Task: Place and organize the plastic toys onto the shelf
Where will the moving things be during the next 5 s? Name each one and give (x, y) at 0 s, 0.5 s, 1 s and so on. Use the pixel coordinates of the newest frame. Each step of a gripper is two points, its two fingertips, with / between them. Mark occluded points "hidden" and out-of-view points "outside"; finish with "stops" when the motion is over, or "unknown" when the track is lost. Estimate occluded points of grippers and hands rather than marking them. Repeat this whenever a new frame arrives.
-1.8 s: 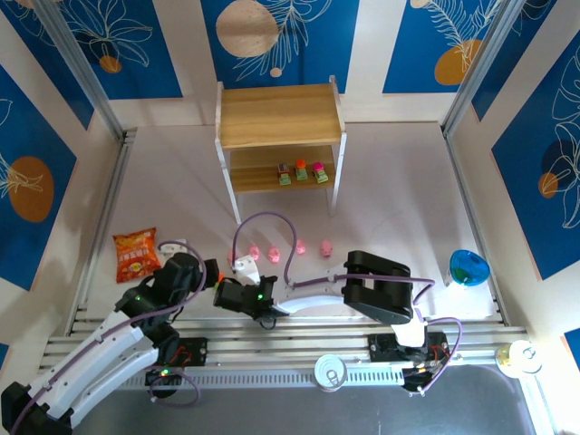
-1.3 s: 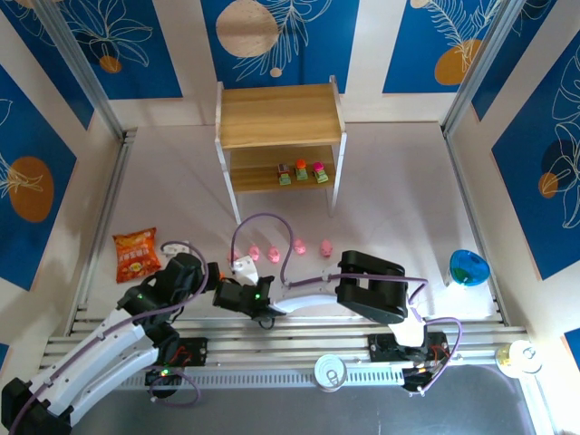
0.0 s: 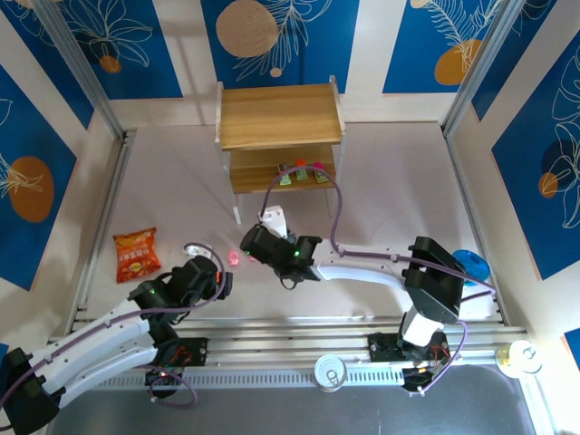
robot's left gripper: (194, 272)/(225, 276) (194, 272)/(224, 275) (194, 271)/(225, 275) (194, 271)/(226, 275) (194, 271)/(226, 274) (193, 271)/(226, 274) (194, 272)/(226, 276) (202, 277)/(232, 281) (203, 280)/(231, 282) (207, 283)/(229, 284) (210, 285)/(225, 286)
robot's right gripper: (268, 237)/(277, 234) (262, 200)/(271, 198) (262, 185)/(270, 183) (263, 178)/(271, 176) (263, 179)/(273, 177) (262, 180)/(275, 178) (267, 199)/(280, 195) (282, 238)/(295, 233) (302, 254)/(319, 247) (309, 255)/(325, 250) (311, 254)/(326, 249)

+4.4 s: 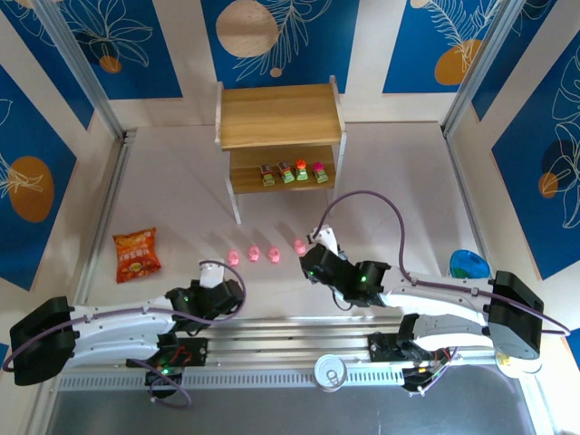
robot's left gripper: (207, 282)/(230, 283) (209, 285)/(225, 286) (213, 285)/(227, 286) (218, 284)/(226, 284) (233, 265)/(241, 267) (247, 237)/(256, 238) (249, 203)/(258, 203) (247, 186)/(257, 186) (247, 178)/(256, 177) (246, 178)/(259, 177) (248, 179)/(266, 179)
robot's right gripper: (308, 255)/(324, 249) (311, 254)/(325, 250) (313, 255)/(328, 250) (314, 257)/(329, 252) (310, 261)/(327, 255) (311, 267)/(327, 259) (309, 267)/(325, 259) stops

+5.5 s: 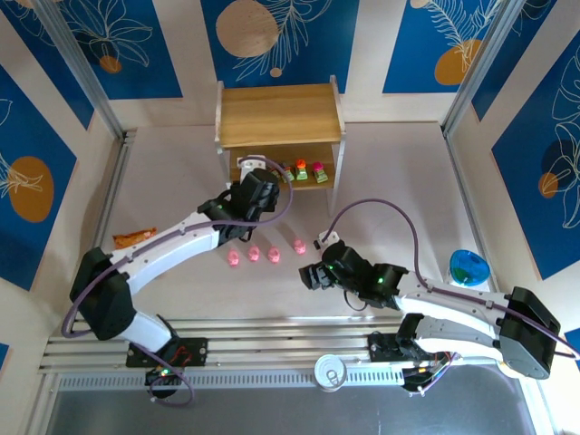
robot's left gripper: (249, 184)/(268, 185) (243, 205)/(265, 208) (220, 229)/(246, 235) (207, 242)/(237, 247) (200, 235)/(231, 238) (199, 234)/(230, 238) (198, 235)/(230, 238) (199, 236)/(231, 239) (198, 236)/(231, 239) (199, 236)/(231, 239) (205, 235)/(237, 240)
robot's right gripper: (306, 267)/(329, 255) (310, 262)/(335, 252) (322, 258)/(347, 253) (325, 260)/(347, 256) (318, 257)/(340, 253) (320, 251)/(340, 249) (321, 246)/(336, 245) (320, 245)/(333, 244) (323, 244)/(330, 244) (320, 237)/(327, 236) (315, 210)/(322, 209)

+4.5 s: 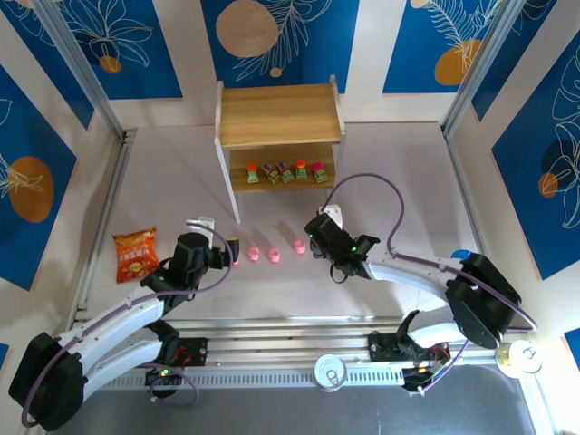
robot's left gripper: (199, 236)/(232, 239) (206, 235)/(237, 240) (211, 234)/(241, 241) (211, 234)/(241, 241) (211, 235)/(242, 241) (213, 235)/(243, 241) (213, 235)/(243, 242) (213, 235)/(243, 242) (213, 235)/(243, 242) (219, 234)/(247, 243) (224, 233)/(252, 244)
robot's right gripper: (320, 236)/(327, 235) (315, 209)/(322, 208) (309, 174)/(317, 172) (312, 134)/(320, 132) (318, 125)/(326, 123) (324, 117)/(332, 115) (320, 118)/(333, 115) (319, 118)/(335, 114) (324, 108)/(345, 104) (311, 167)/(329, 160) (304, 219)/(320, 213)

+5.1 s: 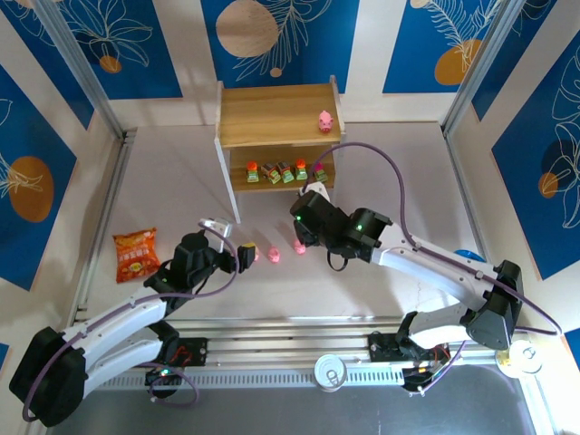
robot's right gripper: (304, 224)/(320, 218) (300, 239)/(316, 234) (295, 245)/(311, 241) (294, 248)/(310, 244) (292, 248)/(307, 244) (293, 244)/(307, 240) (294, 246)/(306, 242) (297, 247)/(305, 244) (291, 218)/(300, 215) (294, 192)/(304, 188) (291, 152)/(302, 148)

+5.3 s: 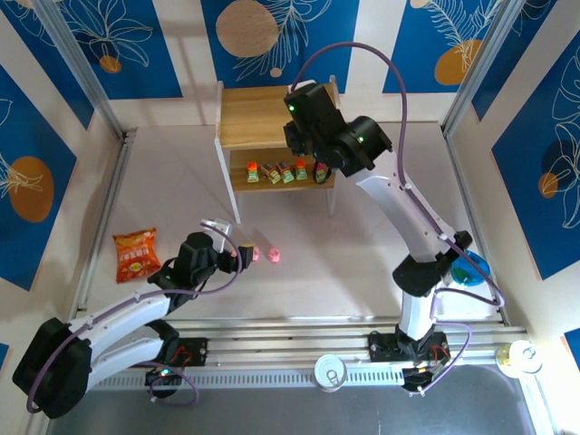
robot's left gripper: (220, 236)/(249, 245) (220, 236)/(249, 245) (220, 236)/(249, 246) (220, 236)/(249, 246) (220, 236)/(249, 246) (220, 234)/(249, 244) (209, 229)/(240, 237) (198, 231)/(231, 234) (194, 233)/(227, 234) stops
robot's right gripper: (297, 130)/(308, 127) (300, 127)/(311, 123) (303, 124)/(316, 120) (300, 124)/(316, 119) (294, 124)/(313, 118) (297, 130)/(318, 123) (289, 187)/(309, 179) (283, 221)/(301, 215) (277, 237)/(294, 232) (269, 251)/(286, 246) (269, 256)/(286, 251)

